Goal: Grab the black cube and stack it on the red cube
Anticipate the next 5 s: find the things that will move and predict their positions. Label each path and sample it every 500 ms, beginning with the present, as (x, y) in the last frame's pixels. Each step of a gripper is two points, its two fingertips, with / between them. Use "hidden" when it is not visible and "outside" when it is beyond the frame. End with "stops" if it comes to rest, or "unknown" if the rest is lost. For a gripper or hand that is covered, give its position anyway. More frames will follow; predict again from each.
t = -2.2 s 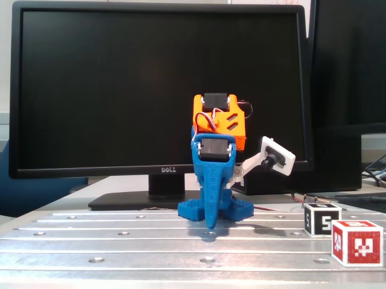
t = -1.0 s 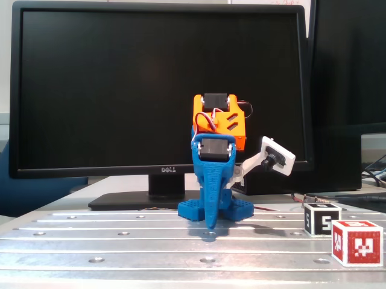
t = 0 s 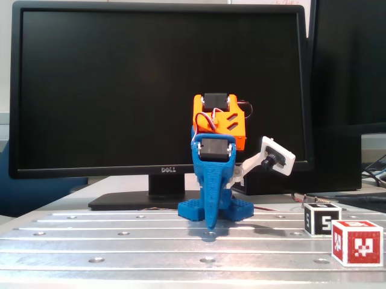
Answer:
blue gripper: (210, 228)/(211, 225) (210, 228)/(211, 225) (210, 228)/(211, 225) (210, 228)/(211, 225) (211, 227)/(212, 225) (211, 227)/(212, 225) (212, 224)/(213, 222) (215, 209)/(215, 208) (234, 187)/(233, 185) (265, 185)/(263, 183) (298, 188)/(296, 187)

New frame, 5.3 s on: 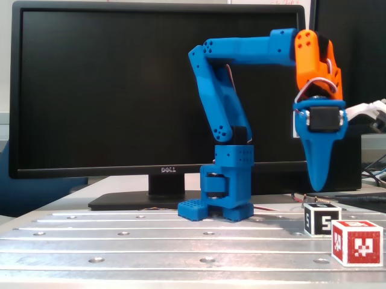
blue gripper: (318, 190)/(315, 189) (324, 195)/(313, 192) (331, 197)/(313, 194) (331, 206)/(313, 202) (331, 213)/(313, 207) (333, 217)/(313, 210) (335, 221)/(313, 212) (335, 224)/(313, 213) (334, 226)/(316, 214) (333, 229)/(317, 214) (333, 231)/(316, 214)

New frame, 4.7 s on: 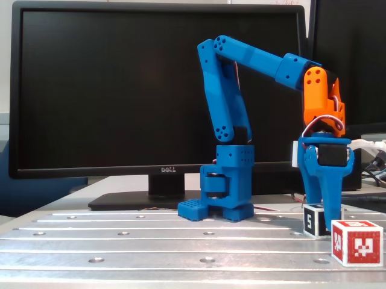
black cube: (323, 221) (323, 221) (323, 221) (322, 219) (320, 215) (324, 197) (329, 182) (349, 191) (354, 195) (354, 197) (356, 201)
blue gripper: (332, 231)/(316, 214) (333, 231)/(316, 214) (332, 230)/(316, 215) (329, 229)/(315, 214) (327, 225)/(313, 210) (330, 207)/(316, 193) (335, 191)/(320, 179) (357, 200)/(339, 187) (360, 205)/(344, 191) (361, 208)/(345, 192) (363, 212)/(347, 196)

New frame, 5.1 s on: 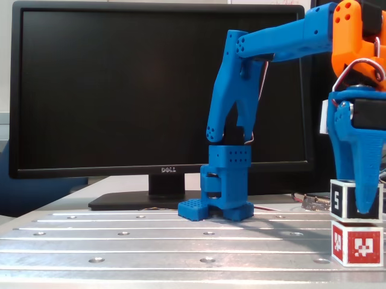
blue gripper: (363, 213)/(347, 196) (364, 213)/(348, 197) (365, 214)/(349, 197) (365, 217)/(349, 200) (365, 220)/(347, 202) (373, 214)/(343, 200) (365, 182)/(335, 177) (300, 173)/(286, 169) (234, 184)/(233, 179) (212, 201)/(213, 196) (211, 208)/(212, 205)

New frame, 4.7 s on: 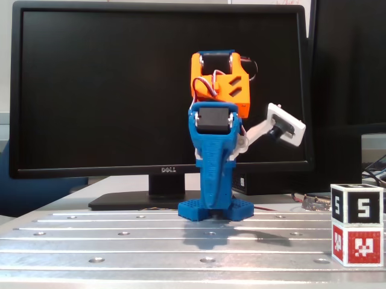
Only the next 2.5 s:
blue gripper: (209, 207)/(210, 202) (213, 210)/(213, 207) (212, 217)/(213, 215) (215, 225)/(215, 222) stops

